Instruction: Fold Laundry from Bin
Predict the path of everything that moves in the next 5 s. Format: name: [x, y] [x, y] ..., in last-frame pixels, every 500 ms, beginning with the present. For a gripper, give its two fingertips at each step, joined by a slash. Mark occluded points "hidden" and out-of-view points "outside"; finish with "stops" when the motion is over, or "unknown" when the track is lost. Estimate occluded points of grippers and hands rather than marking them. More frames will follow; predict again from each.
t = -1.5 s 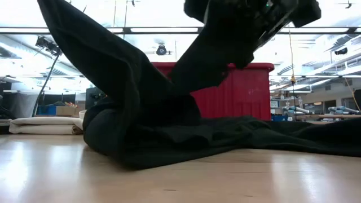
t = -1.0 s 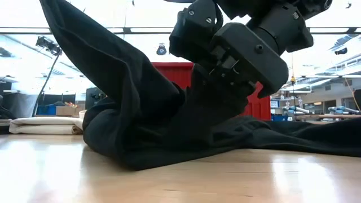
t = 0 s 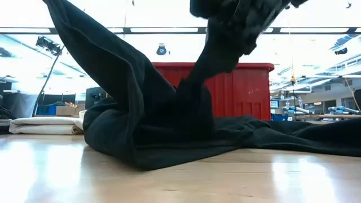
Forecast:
black garment: [162, 106] [159, 101] [155, 96] [176, 87] [215, 76] [200, 76] [198, 81] [174, 92] [157, 97] stops
robot's left gripper: outside outside outside outside outside outside outside outside outside [105, 19]/outside [159, 32]/[198, 1]
robot's right gripper: [191, 82]/[191, 82] outside outside outside outside outside outside outside outside outside outside

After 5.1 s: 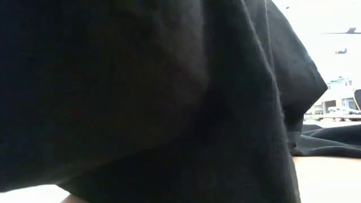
black garment: [158, 97] [161, 97] [164, 96] [166, 95] [153, 96] [145, 134] [142, 145] [135, 143] [121, 138] [116, 138] [102, 135]
robot's left gripper: [166, 43]/[206, 19] [172, 62]/[200, 55] [107, 13]/[108, 12] outside outside outside outside outside outside outside outside
robot's right gripper: outside outside outside outside outside outside [173, 76]/[174, 82] [219, 142]/[219, 142] [208, 124]/[209, 123] [228, 121]/[227, 122] [213, 131]/[214, 130]

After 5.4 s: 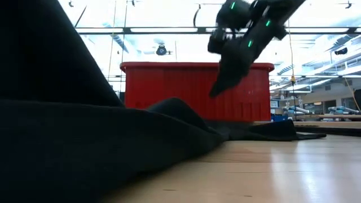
black garment: [93, 121] [93, 121] [93, 121] [93, 121] [94, 123] [100, 123] [120, 91] [146, 74] [180, 78] [204, 82] [213, 96]
robot's left gripper: outside outside outside outside outside outside outside outside outside outside [210, 20]/[207, 14]
robot's right gripper: [211, 95]/[211, 96] outside outside outside outside outside outside outside outside outside outside

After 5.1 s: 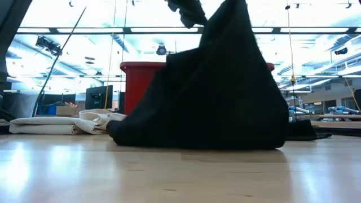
black garment: [214, 99] [231, 113] [235, 117] [236, 122] [236, 123] [236, 123] [236, 123] [235, 123] [221, 118] [218, 121] [214, 124]
robot's left gripper: [206, 26]/[202, 17] [190, 32]/[185, 21] [186, 30]/[183, 20] outside [200, 6]/[200, 2] [142, 111]/[142, 109] [142, 119]/[140, 115] [134, 135]/[134, 134] [132, 79]/[132, 79] [119, 104]/[116, 97] [148, 116]/[148, 109]
robot's right gripper: [232, 4]/[232, 5] [241, 35]/[242, 35] [253, 22]/[255, 24] outside outside/[244, 6] [238, 18]/[242, 28] [223, 21]/[227, 31] [221, 19]/[225, 30] [228, 25]/[232, 36] [225, 26]/[229, 37] [221, 21]/[225, 32]

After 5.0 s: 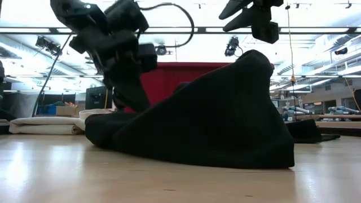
black garment: [214, 124] [214, 124] [214, 124] [214, 124] [214, 124] [213, 124] [213, 124] [214, 105] [149, 114] [112, 126] [107, 124]
robot's left gripper: [148, 116]/[148, 109] [154, 127]/[155, 121] [166, 121]/[166, 116] [159, 134]/[158, 129] [162, 124]/[162, 124] [153, 117]/[152, 106] [141, 130]/[140, 126] [167, 58]/[167, 57] [29, 62]/[27, 60] outside [75, 23]/outside
robot's right gripper: [221, 21]/[225, 32] [220, 20]/[224, 31] [220, 20]/[223, 31] [219, 20]/[223, 31] [219, 20]/[223, 31] [226, 29]/[230, 39] [225, 28]/[229, 38] [232, 17]/[235, 27] [265, 19]/[263, 30] [274, 66]/[273, 77] [278, 72]/[278, 82]

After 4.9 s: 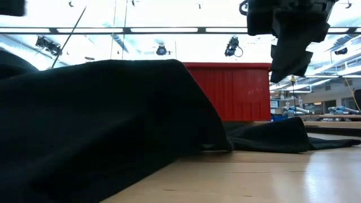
black garment: [107, 124] [107, 124] [107, 124] [115, 114] [124, 103] [124, 96] [117, 106] [111, 111] [100, 117] [100, 121] [121, 104]
robot's left gripper: [30, 14]/outside [212, 70]/[223, 52] [280, 106]/[292, 103] [277, 119]/[283, 122] [294, 94]/[294, 94] outside outside outside outside outside outside
robot's right gripper: [274, 72]/[273, 82] [277, 36]/[279, 47] [291, 21]/[293, 35] [287, 17]/[290, 30] [287, 17]/[290, 30] [285, 19]/[288, 31] [269, 86]/[273, 89] [213, 97]/[218, 101] [213, 133]/[217, 135] [215, 126]/[216, 127] [222, 17]/[222, 17]

